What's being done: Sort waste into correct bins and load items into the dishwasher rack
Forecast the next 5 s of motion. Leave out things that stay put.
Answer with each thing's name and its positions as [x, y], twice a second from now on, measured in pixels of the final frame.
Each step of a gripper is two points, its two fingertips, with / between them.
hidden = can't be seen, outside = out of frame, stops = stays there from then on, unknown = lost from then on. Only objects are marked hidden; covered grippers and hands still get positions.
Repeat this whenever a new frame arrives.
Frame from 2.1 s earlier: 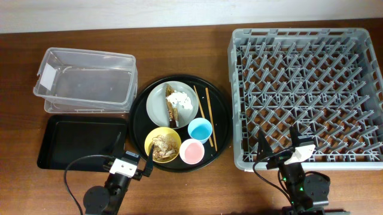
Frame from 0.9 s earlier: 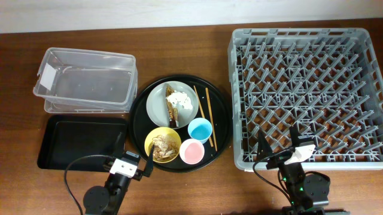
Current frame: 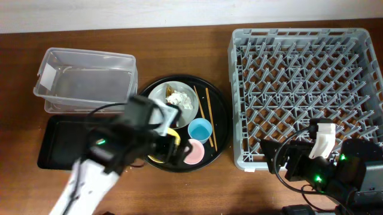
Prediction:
pink cup: [192, 151] [191, 149] [213, 140] [234, 131] [279, 126] [269, 133] stops
blue cup: [200, 130] [205, 119] [207, 114] [208, 108] [209, 106] [209, 106] [209, 106] [208, 125] [208, 127] [207, 132] [205, 140]
robot's left gripper: [162, 136]/[188, 147] [179, 149]/[179, 149] [192, 137]/[192, 137] [198, 141]/[198, 144] [177, 131]/[194, 147] [170, 103]/[195, 116] [209, 76]/[224, 86] [208, 101]/[215, 106] [207, 97]/[220, 117] [212, 124]/[214, 127] [199, 115]/[210, 124]
robot's right gripper: [262, 142]/[289, 143] [262, 144]/[289, 145] [240, 150]/[254, 131] [218, 166]/[218, 148] [276, 130]/[293, 135] [270, 117]/[299, 125] [270, 138]/[299, 145] [270, 138]/[300, 146] stops

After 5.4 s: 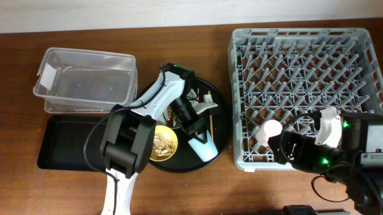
blue cup: [203, 146] [218, 119] [227, 106] [265, 117] hidden [304, 124] stops
yellow bowl: [159, 143] [159, 143] [159, 143] [159, 143] [159, 143] [159, 143] [159, 143] [159, 143] [159, 143] [155, 138] [128, 125]
food scraps: [160, 146] [160, 146] [160, 146] [160, 146] [160, 146] [160, 146] [160, 146] [160, 146] [160, 146] [155, 141] [126, 130]
robot's left gripper: [204, 141]/[207, 143] [219, 120]/[219, 120] [220, 106]/[220, 106] [221, 102]/[217, 112] [210, 100]/[215, 112] [173, 101]/[199, 110] [168, 105]/[195, 114] [143, 110]/[176, 115] [161, 134]/[183, 136] [178, 152]/[178, 152] [128, 116]/[128, 116]
robot's right gripper: [270, 141]/[300, 149] [257, 150]/[283, 146] [233, 130]/[241, 107] [239, 128]/[245, 116] [301, 132]/[321, 139] [297, 124]/[316, 131] [292, 121]/[315, 129] [283, 118]/[308, 126] [265, 145]/[293, 147] stops

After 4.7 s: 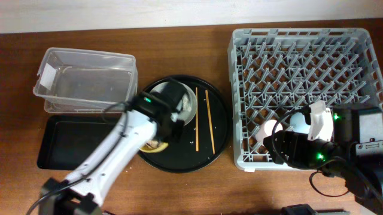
yellow bowl: [153, 135] [112, 127] [101, 126] [139, 140] [170, 152] stops
food scraps: [153, 137] [107, 135] [99, 148] stops
gold and brown wrapper: hidden [171, 106] [171, 106] [171, 106] [170, 106] [168, 106] [168, 106] hidden [108, 85] stops
crumpled white tissue: [180, 101] [178, 101] [178, 101] [178, 101] [178, 101] [178, 101] [178, 101] [178, 101] [162, 95] [121, 79] [123, 75]
robot's left gripper: [171, 141]/[171, 141] [112, 119]/[112, 119] [97, 122]/[97, 122] [167, 139]/[167, 139] [172, 145]/[193, 147] [164, 117]/[173, 116] [164, 120]/[164, 120] [107, 86]/[119, 82] [178, 109]/[178, 109] [98, 88]/[122, 81] [75, 145]/[120, 145]
robot's right gripper: [265, 143]/[292, 146] [265, 142]/[292, 146] [265, 141]/[292, 146] [264, 141]/[292, 146] [266, 141]/[293, 145] [266, 141]/[294, 145] [266, 141]/[294, 145] [266, 141]/[294, 145] [266, 142]/[294, 146] [266, 142]/[294, 146] [271, 135]/[304, 141]

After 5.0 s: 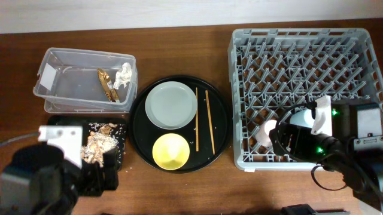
yellow bowl: [171, 152] [171, 152] [171, 152] [171, 152] [236, 105] [296, 72] [289, 81] [277, 87] hidden hidden [275, 88]
grey plate: [171, 105] [171, 105] [171, 105] [171, 105] [171, 105] [171, 105] [171, 105] [167, 110] [221, 79] [271, 48] [259, 53]
robot's left gripper: [75, 145]/[120, 145] [98, 127]/[137, 138] [123, 136]/[154, 147] stops
robot's right gripper: [271, 135]/[304, 141] [255, 124]/[286, 132] [248, 131]/[277, 138] [202, 132]/[225, 126] [196, 140]/[196, 140] [318, 75]/[318, 75] [285, 89]/[293, 86] [176, 124]/[190, 127] [213, 101]/[213, 101] [298, 56]/[298, 56] [258, 74]/[268, 73]

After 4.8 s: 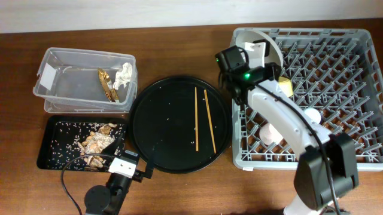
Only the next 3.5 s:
wooden chopstick: [197, 119] [197, 119] [245, 103] [246, 112] stops
wooden chopstick: [210, 122] [210, 122] [210, 122] [213, 121] [251, 106] [247, 112] stops
robot's right gripper: [271, 69]/[280, 69] [195, 124]/[202, 123] [244, 105]/[244, 105] [199, 120]/[213, 117] [251, 101]/[252, 101] [265, 152]/[302, 142] [267, 138]/[299, 135] [260, 132]/[290, 127]

